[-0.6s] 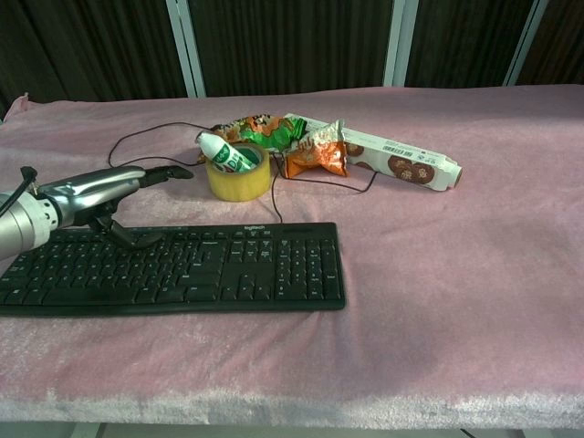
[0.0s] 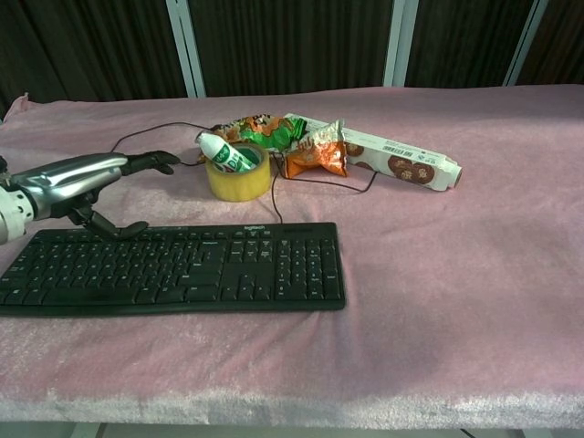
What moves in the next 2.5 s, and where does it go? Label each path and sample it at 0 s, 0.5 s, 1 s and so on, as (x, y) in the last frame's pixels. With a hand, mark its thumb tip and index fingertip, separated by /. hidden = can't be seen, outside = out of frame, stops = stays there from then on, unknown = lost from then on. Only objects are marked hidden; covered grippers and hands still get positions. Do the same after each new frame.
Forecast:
five-fingered robot hand: (148, 224)/(180, 162) (28, 231)/(0, 164) (18, 272)/(0, 210) (23, 278)/(0, 216) (29, 283)/(0, 221) outside

